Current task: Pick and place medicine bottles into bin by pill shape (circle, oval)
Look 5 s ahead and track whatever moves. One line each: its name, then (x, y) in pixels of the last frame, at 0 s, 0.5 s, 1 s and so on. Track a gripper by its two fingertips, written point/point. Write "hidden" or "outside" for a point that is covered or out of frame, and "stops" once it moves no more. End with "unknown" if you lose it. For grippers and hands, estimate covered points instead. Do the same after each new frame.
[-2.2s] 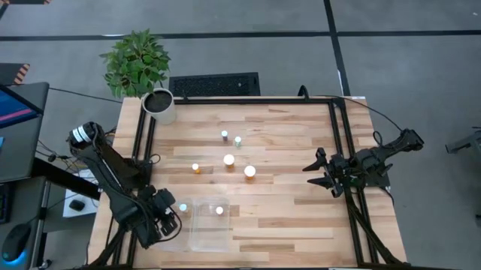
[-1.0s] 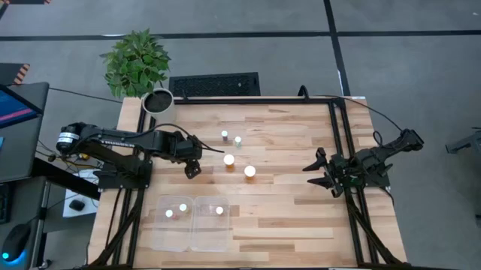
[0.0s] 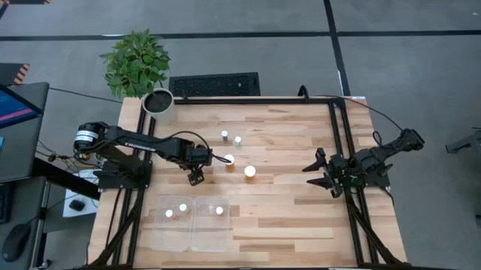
small orange bottle with white cap: hidden hidden hidden hidden hidden hidden hidden (203, 221) (200, 210) (184, 219) (179, 223)
left gripper: (198, 160)/(194, 175) (198, 163)/(195, 173) (198, 165)/(195, 171) (199, 163)/(197, 170) (202, 169)/(199, 176) (201, 188)/(197, 196) (201, 207)/(195, 215) (201, 213)/(195, 222) (199, 205)/(195, 213) (184, 214)/(179, 221) (179, 217)/(173, 224)

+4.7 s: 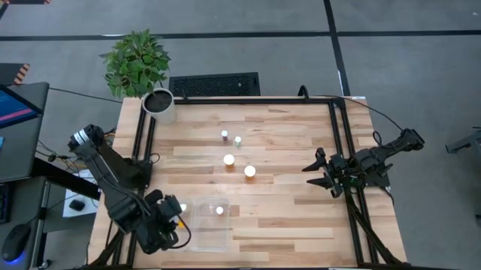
left gripper: (178, 217)/(172, 224) (180, 217)/(174, 224) (181, 217)/(176, 224) (182, 217)/(178, 224) (184, 217)/(179, 224) (185, 217)/(179, 225) (186, 216)/(178, 226) (189, 212)/(180, 225) (198, 197)/(189, 214) (222, 155)/(217, 174) (234, 128)/(234, 146)

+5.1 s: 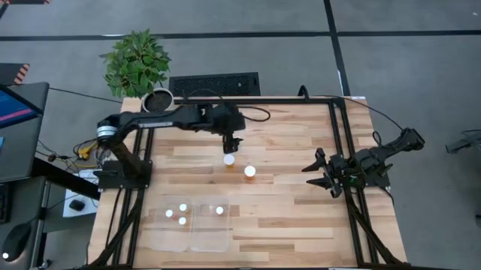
left gripper: (236, 124)/(237, 141) (238, 122)/(240, 139) (232, 124)/(233, 140) (231, 127)/(232, 142) (234, 130)/(235, 144) (237, 132)/(237, 146) (238, 133)/(238, 146) (238, 137)/(238, 143) (238, 137)/(238, 143) (238, 133)/(238, 141) (240, 131)/(240, 140)

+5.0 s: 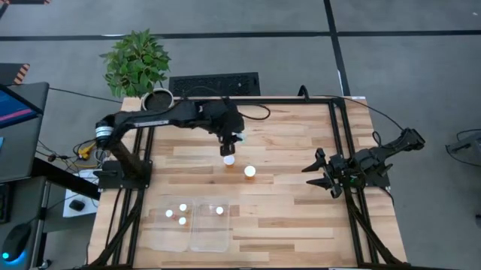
small green bottle with white cap: (241, 137) (219, 177) (186, 209) hidden (153, 233) (156, 234) (161, 235) (164, 232) stops
left gripper: (240, 131)/(240, 140) (217, 169)/(216, 178) (185, 206)/(179, 214) (150, 230)/(144, 234) (156, 229)/(149, 234) (158, 230)/(152, 235) (162, 231)/(156, 236) (166, 228)/(160, 234) stops

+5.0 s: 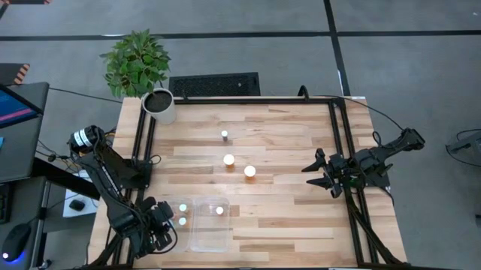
left gripper: (167, 227)/(161, 232) (167, 227)/(161, 232) (168, 226)/(160, 232) (170, 224)/(160, 233) (174, 223)/(163, 233) (177, 221)/(165, 233) (196, 206)/(184, 227) (219, 170)/(212, 191) (230, 148)/(229, 165) (232, 150)/(231, 167) (230, 153)/(228, 168)

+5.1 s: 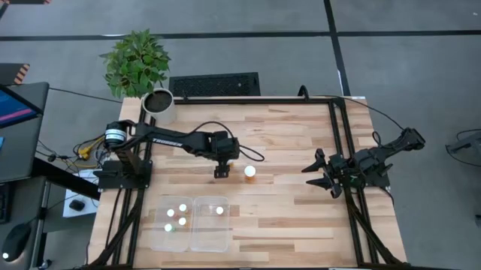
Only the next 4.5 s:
large amber bottle with white cap: (229, 161) (229, 161) hidden (226, 181) hidden hidden hidden (202, 215) (202, 215) hidden
left gripper: (229, 154)/(227, 167) (229, 155)/(228, 165) (231, 154)/(230, 164) (228, 170)/(225, 180) (207, 197)/(201, 207) (202, 205)/(196, 214) (204, 208)/(198, 217) (205, 210)/(199, 219) (207, 210)/(199, 222) (213, 204)/(203, 219)

